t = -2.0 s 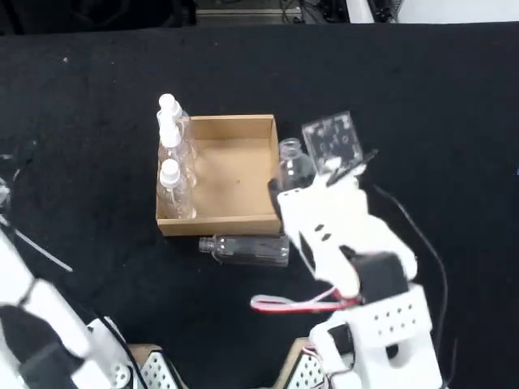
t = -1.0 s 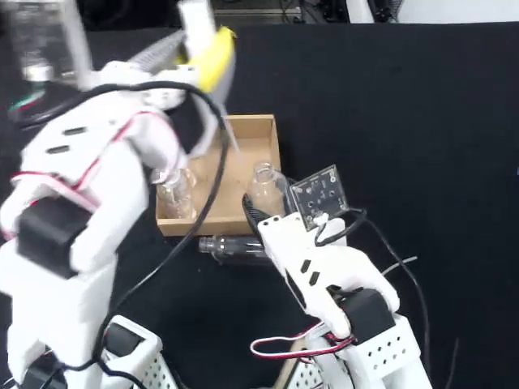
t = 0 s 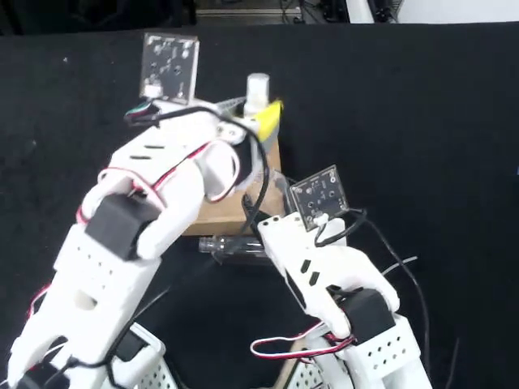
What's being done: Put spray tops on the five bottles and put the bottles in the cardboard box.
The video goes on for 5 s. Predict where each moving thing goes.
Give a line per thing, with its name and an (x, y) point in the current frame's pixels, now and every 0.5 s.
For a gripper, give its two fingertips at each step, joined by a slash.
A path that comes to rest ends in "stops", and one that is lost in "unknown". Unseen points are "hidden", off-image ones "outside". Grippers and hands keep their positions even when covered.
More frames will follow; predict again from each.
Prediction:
clear plastic bottle: (268, 196) (267, 194) (258, 181) (248, 167) (240, 154) (238, 144) (237, 145) (236, 145) (237, 145) (245, 142) (248, 141)
white spray top with tube: (259, 110) (263, 167) (252, 152) (241, 136) (233, 122) (234, 112) (233, 113) (232, 114) (234, 114) (244, 111) (247, 110)
left gripper: (255, 97)/(281, 101) (216, 122)/(264, 127) (161, 147)/(198, 147) (106, 172)/(132, 167) (63, 192)/(81, 182) (71, 189)/(90, 177) stops
right gripper: (245, 194)/(277, 173) (243, 190)/(278, 171) (234, 176)/(269, 159) (224, 162)/(259, 148) (216, 147)/(251, 136) (216, 130)/(251, 123) (215, 130)/(249, 123) (213, 130)/(247, 124) (215, 129)/(248, 123) (225, 125)/(259, 121) (227, 125)/(262, 120)

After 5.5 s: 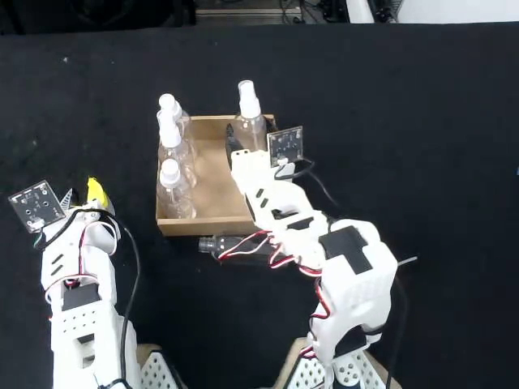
clear plastic bottle: (251, 140) (249, 142) (248, 144) (273, 133) (317, 113) (393, 129) (436, 154) (439, 161) (440, 161) (441, 162) (443, 165)
white spray top with tube: (250, 109) (248, 111) (246, 113) (274, 100) (322, 77) (405, 95) (451, 125) (455, 133) (456, 134) (456, 135) (458, 139)
right gripper: (229, 124)/(265, 118) (227, 127)/(263, 121) (226, 129)/(260, 124) (251, 119)/(288, 116) (295, 99)/(336, 100) (374, 116)/(412, 121) (419, 139)/(453, 147) (422, 143)/(456, 153) (423, 143)/(457, 153) (423, 144)/(459, 154) (425, 145)/(463, 157)

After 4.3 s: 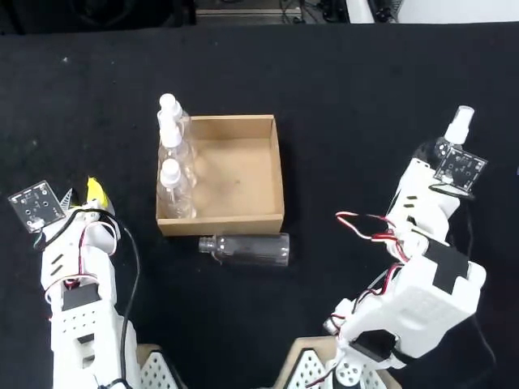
clear plastic bottle: (440, 161) (442, 163) (446, 168) (448, 172) (444, 171) (443, 171) (439, 165) (407, 156) (271, 146) (249, 147) (244, 147)
white spray top with tube: (456, 134) (457, 137) (460, 143) (462, 149) (458, 148) (457, 148) (457, 139) (424, 126) (274, 112) (251, 116) (242, 116)
right gripper: (423, 143)/(457, 153) (424, 144)/(461, 155) (427, 147)/(467, 161) (432, 147)/(472, 164) (429, 146)/(464, 160) (427, 148)/(461, 161) (424, 141)/(459, 154) (391, 130)/(427, 140) (247, 125)/(289, 118) (225, 122)/(267, 114) (221, 125)/(256, 116)

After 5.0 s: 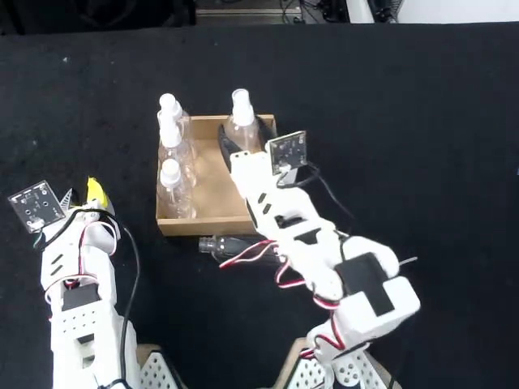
clear plastic bottle: (244, 147) (243, 149) (244, 149) (246, 148) (244, 148) (238, 137) (231, 175) (230, 186) stops
white spray top with tube: (242, 116) (241, 119) (242, 119) (245, 118) (243, 119) (246, 100) (265, 114) (270, 118) stops
right gripper: (221, 125)/(256, 116) (220, 129)/(254, 119) (221, 130)/(255, 120) (224, 129)/(258, 118) (222, 130)/(256, 118) (217, 132)/(264, 118) (217, 134)/(267, 120) (230, 126)/(280, 123) (226, 148)/(271, 158) (219, 167)/(259, 186) (212, 173)/(250, 196)

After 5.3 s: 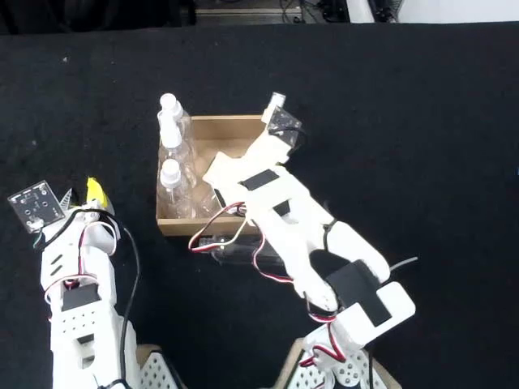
clear plastic bottle: (226, 185) (225, 183) (231, 175) (249, 166) (273, 160) (296, 153) (345, 149) (391, 141) (407, 125) (380, 115) (363, 120)
white spray top with tube: (270, 118) (270, 118) (278, 123) (294, 118) (310, 104) (326, 90) (371, 67) (414, 56) (426, 70) (393, 72) (372, 69)
right gripper: (210, 171)/(246, 197) (212, 170)/(240, 193) (217, 162)/(245, 185) (235, 154)/(264, 174) (258, 149)/(290, 165) (281, 143)/(316, 156) (325, 141)/(368, 147) (363, 134)/(418, 134) (373, 114)/(439, 116) (349, 103)/(412, 103) (340, 111)/(387, 110)

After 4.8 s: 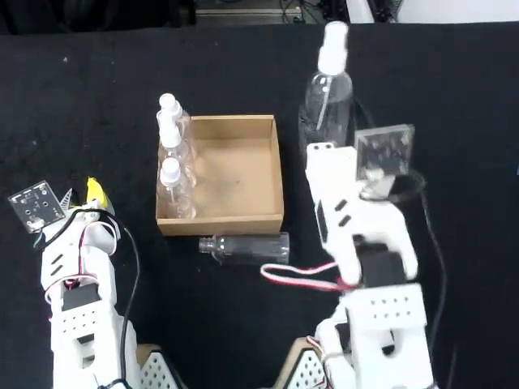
clear plastic bottle: (327, 114) (417, 128) (459, 157) (469, 162) (469, 163) (469, 164) (471, 166) (475, 168) (475, 168) (470, 166) (470, 166)
white spray top with tube: (331, 62) (434, 80) (480, 117) (488, 126) (491, 129) (493, 133) (495, 137) (497, 143) (494, 143) (484, 139) (484, 139)
right gripper: (303, 105)/(354, 100) (395, 119)/(436, 125) (438, 142)/(480, 156) (449, 145)/(491, 164) (451, 146)/(492, 166) (451, 147)/(493, 168) (455, 146)/(498, 169) (462, 142)/(509, 169) (464, 138)/(510, 162) (461, 134)/(501, 151) (461, 134)/(501, 151)

